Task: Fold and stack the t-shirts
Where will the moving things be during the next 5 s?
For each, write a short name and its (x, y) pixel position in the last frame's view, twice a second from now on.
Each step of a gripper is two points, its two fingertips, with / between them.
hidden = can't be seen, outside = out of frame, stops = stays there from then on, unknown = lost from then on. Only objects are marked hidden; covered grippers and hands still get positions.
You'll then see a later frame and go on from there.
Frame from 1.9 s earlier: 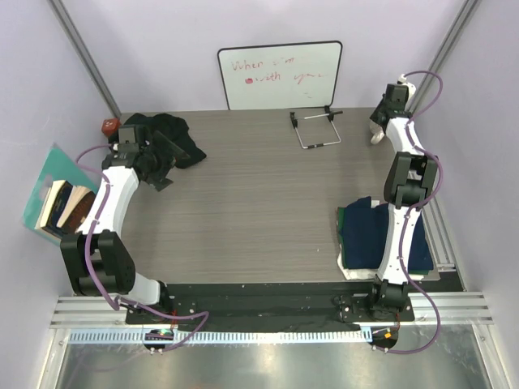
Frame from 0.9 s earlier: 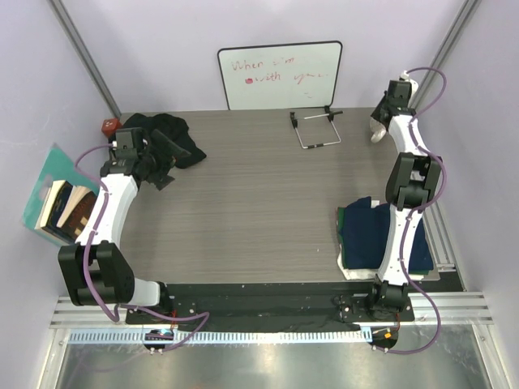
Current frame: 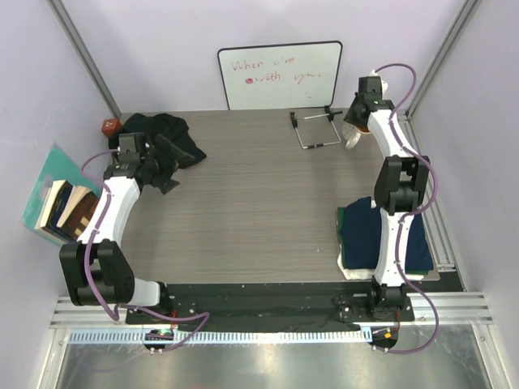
white mug with orange interior: (357, 130) (360, 130) (362, 131) (362, 131) (363, 128) (364, 126) (364, 124) (363, 123) (362, 119) (362, 113) (364, 111)
robot's left gripper: (179, 181)/(192, 157) (180, 182)/(192, 159) (179, 183)/(191, 159) (178, 185)/(191, 161) (178, 186)/(190, 163) (178, 187)/(190, 163) (184, 190)/(196, 166) (185, 186)/(197, 163) (185, 186)/(197, 163) (183, 187)/(196, 164) (164, 180)/(179, 157)
robot's right gripper: (349, 120)/(353, 122) (359, 110)/(363, 111) (354, 125)/(358, 126) (354, 124)/(358, 125) (352, 112)/(365, 117) (358, 98)/(374, 104) (373, 134)/(374, 134) (360, 154)/(360, 154) (358, 139)/(358, 139) (356, 135)/(356, 135) (340, 149)/(348, 153)

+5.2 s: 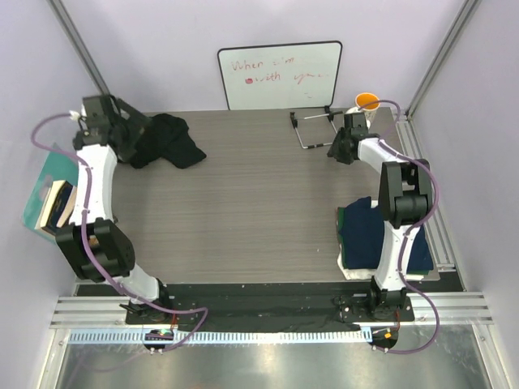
black t-shirt: (157, 140) (157, 140) (157, 140) (157, 140) (157, 140) (157, 140) (159, 140) (174, 142) (201, 149) (211, 159) (211, 159)
robot's left gripper: (135, 148)/(150, 123) (105, 121)/(120, 96) (108, 126)/(121, 103) (114, 128)/(122, 106) (111, 125)/(120, 103) (103, 126)/(113, 104) (111, 142)/(119, 120) (148, 138)/(161, 121) (175, 152)/(190, 137) (174, 148)/(191, 131) (131, 129)/(144, 108)
robot's right gripper: (331, 156)/(339, 160) (332, 156)/(340, 160) (333, 170)/(340, 174) (330, 158)/(338, 163) (326, 162)/(334, 166) (321, 163)/(329, 167) stops

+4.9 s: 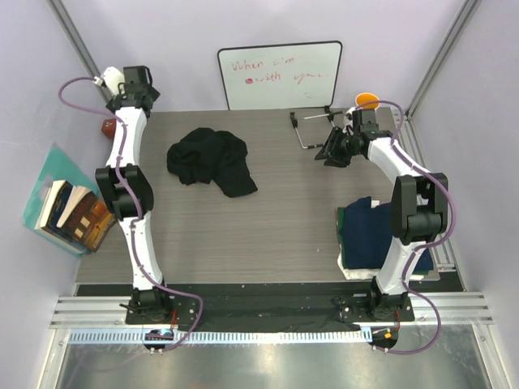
robot's left gripper: (134, 118)/(149, 99) (131, 148)/(140, 128) (125, 144)/(132, 123) (112, 145)/(115, 123) (112, 144)/(114, 122) (114, 141)/(114, 120) (113, 129)/(113, 122) (113, 138)/(114, 119) (115, 134)/(115, 115) (114, 123)/(114, 117) (116, 133)/(117, 117)
robot's right gripper: (317, 159)/(325, 163) (319, 166)/(327, 171) (317, 166)/(325, 171) (316, 168)/(324, 173) (315, 166)/(323, 171) (314, 167)/(322, 172) (312, 167)/(320, 172) (311, 167)/(319, 173) (311, 170)/(318, 175) (308, 168)/(315, 174) (307, 167)/(313, 172)

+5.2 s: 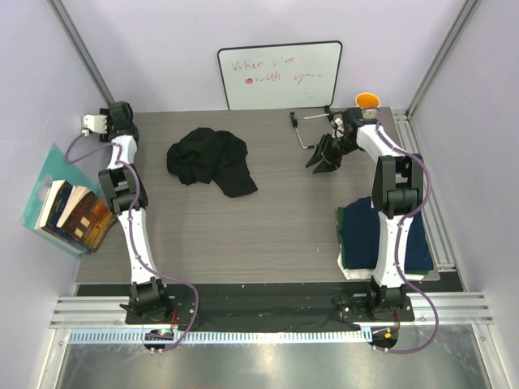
robot's left gripper: (117, 132)/(117, 115) (125, 131)/(126, 121) (148, 133)/(149, 131) (151, 139)/(155, 129) (133, 135)/(136, 119) (123, 137)/(124, 120) (126, 132)/(125, 115) (131, 130)/(131, 124) (146, 136)/(146, 135) (164, 153)/(170, 143) (162, 172)/(174, 161)

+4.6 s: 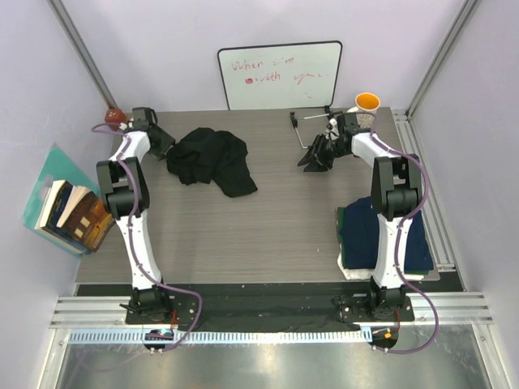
robot's left gripper: (166, 155)/(173, 146) (159, 169)/(172, 158) (132, 166)/(148, 151) (124, 195)/(142, 177) (126, 203)/(144, 185) (129, 237)/(139, 224) (112, 261)/(121, 242) (102, 270)/(109, 250) (92, 273)/(96, 254) (80, 270)/(83, 253) (79, 273)/(83, 256)
robot's right gripper: (298, 166)/(304, 170) (299, 173)/(304, 177) (300, 175)/(305, 179) (299, 174)/(304, 178) (298, 177)/(303, 182) (298, 177)/(302, 182) (296, 177)/(301, 181) (296, 172)/(300, 176) (296, 164)/(300, 168) (302, 163)/(305, 168) (303, 167)/(306, 172)

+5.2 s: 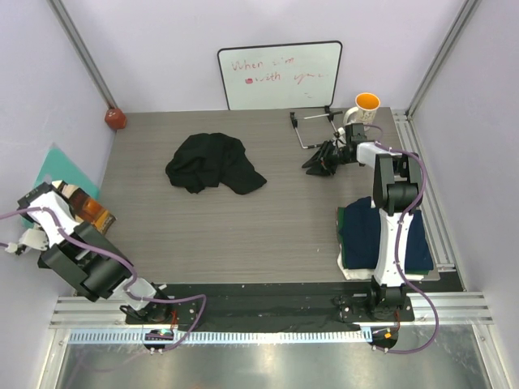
brown and orange book: (85, 216) (86, 216) (87, 217) (88, 217) (88, 215) (93, 209) (98, 200) (102, 193) (116, 199) (133, 208) (150, 217)
dark blue book: (66, 214) (66, 214) (65, 214) (64, 214) (64, 213) hidden hidden (74, 190) (78, 191) (84, 193) (90, 194)
teal plastic board: (62, 200) (62, 200) (60, 200) (58, 199) (58, 198) (58, 194) (61, 185) (64, 176) (65, 174) stops
robot's left gripper: (84, 278)/(87, 261) (76, 279)/(79, 262) (75, 283)/(78, 267) (74, 283)/(77, 268) (79, 276)/(84, 261) (83, 262)/(88, 249) (85, 252)/(91, 239) (87, 238)/(92, 226) (86, 235)/(91, 223) (84, 240)/(90, 226) (77, 242)/(86, 227)

